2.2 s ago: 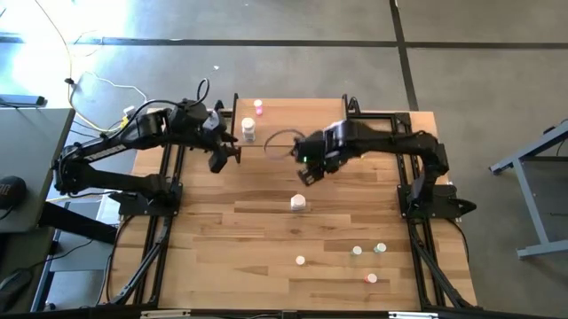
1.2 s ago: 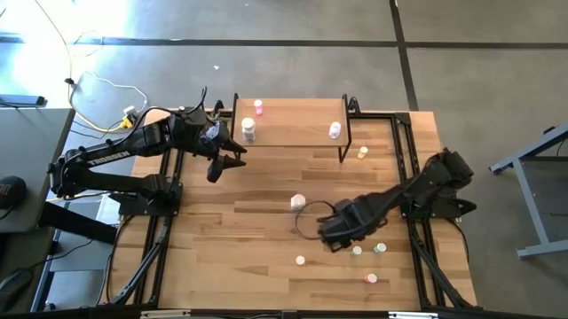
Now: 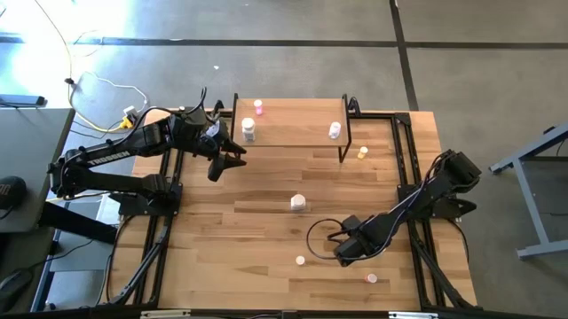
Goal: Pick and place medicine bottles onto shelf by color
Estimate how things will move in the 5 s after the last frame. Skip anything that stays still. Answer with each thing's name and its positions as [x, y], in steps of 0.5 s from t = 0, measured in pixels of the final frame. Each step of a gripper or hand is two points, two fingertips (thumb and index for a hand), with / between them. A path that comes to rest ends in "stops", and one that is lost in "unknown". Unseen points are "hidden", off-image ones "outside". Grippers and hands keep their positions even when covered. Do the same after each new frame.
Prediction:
robot's left gripper: [247, 153]/[247, 163] [246, 149]/[247, 160] [247, 149]/[247, 160] [246, 148]/[246, 160] [246, 140]/[248, 152] [247, 137]/[251, 148] stops
robot's right gripper: [352, 253]/[361, 247] [349, 257]/[355, 254] [322, 241]/[327, 239] [306, 192]/[311, 190] [311, 128]/[316, 125] [339, 94]/[344, 90] [337, 105]/[341, 100] [337, 111]/[340, 105] stops

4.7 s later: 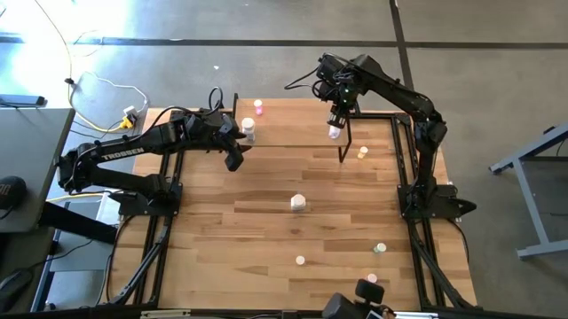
robot's left gripper: [246, 137]/[251, 147] [246, 137]/[251, 147] [246, 137]/[251, 147] [250, 136]/[254, 146] [263, 143]/[264, 156] [277, 163]/[277, 179] [292, 181]/[292, 196] [297, 191]/[297, 205] [299, 193]/[298, 208] [303, 197]/[302, 211] [301, 198]/[300, 208]
robot's right gripper: [338, 114]/[340, 109] [337, 114]/[340, 108] [337, 112]/[340, 104] [330, 98]/[335, 90] [315, 110]/[321, 103] [307, 113]/[314, 105] [317, 107]/[323, 99] [321, 107]/[328, 99] stops

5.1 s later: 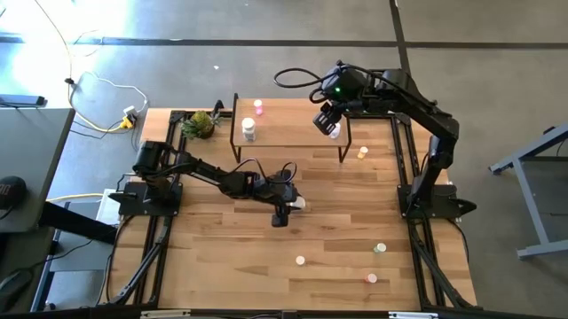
large white bottle: [297, 204] [296, 175] [292, 139] [288, 118] [288, 115] [286, 111] [284, 109] stops
hand on the left: outside outside outside [241, 308]/[238, 299] [236, 297]/[232, 286] [233, 290]/[228, 279] [230, 287]/[226, 276] [228, 285]/[224, 274] stops
robot's left gripper: [301, 199]/[300, 208] [301, 182]/[301, 192] [297, 131]/[297, 142] [291, 108]/[290, 118] [291, 104]/[291, 113] [288, 103]/[289, 113] [288, 102]/[288, 112] [285, 98]/[286, 111] stops

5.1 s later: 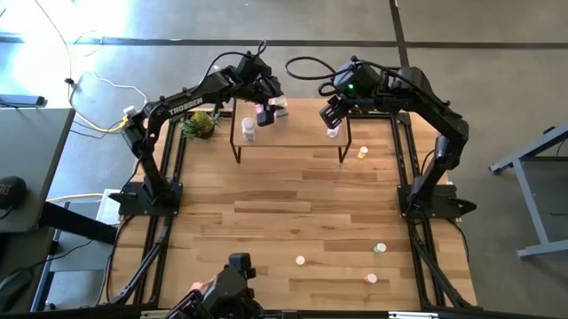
robot's left gripper: [282, 96]/[283, 109] [281, 97]/[281, 109] [282, 94]/[282, 107] [277, 105]/[277, 117] [277, 126]/[274, 137] [276, 151]/[272, 162] [275, 169]/[270, 181] [280, 175]/[278, 188] [281, 180]/[280, 194] stops
robot's right gripper: [329, 102]/[337, 95] [329, 102]/[337, 95] [329, 102]/[337, 95] [327, 125]/[335, 118] [343, 159]/[352, 154] [354, 197]/[363, 195] [366, 231]/[375, 229] [380, 241]/[389, 237] [382, 244]/[393, 238] [377, 249]/[388, 245] [377, 250]/[387, 246]

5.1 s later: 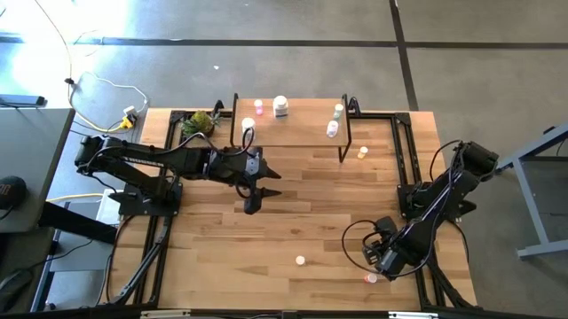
green bottle with white cap: hidden hidden hidden [315, 148] [320, 110] [321, 95] [318, 113] hidden hidden hidden hidden
robot's left gripper: [281, 179]/[281, 193] [281, 172]/[281, 187] [279, 154]/[279, 168] [274, 137]/[274, 150] [273, 134]/[274, 147] [270, 129]/[273, 141] stops
robot's right gripper: [377, 250]/[387, 246] [373, 251]/[379, 250] [337, 225]/[342, 224] [318, 172]/[323, 170] [324, 112]/[328, 108] [325, 85]/[329, 80] [322, 110]/[325, 106] [321, 116]/[323, 111] [323, 119]/[325, 114] stops

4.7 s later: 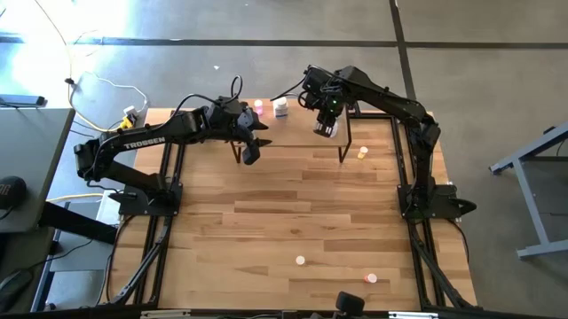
robot's left gripper: [268, 129]/[271, 141] [268, 129]/[272, 141] [269, 130]/[272, 142] [272, 142]/[274, 155] [275, 154]/[275, 168] [276, 164]/[276, 178] [275, 170]/[274, 185] [274, 174]/[272, 188] [274, 173]/[273, 187] stops
robot's right gripper: [324, 121]/[326, 116] [322, 121]/[325, 113] [324, 117]/[328, 109] [326, 122]/[331, 114] [336, 138]/[343, 131] [347, 178]/[356, 173] [345, 222]/[354, 219] [350, 258]/[358, 255] [368, 280]/[376, 276] [376, 292]/[383, 286] [374, 293]/[383, 285]

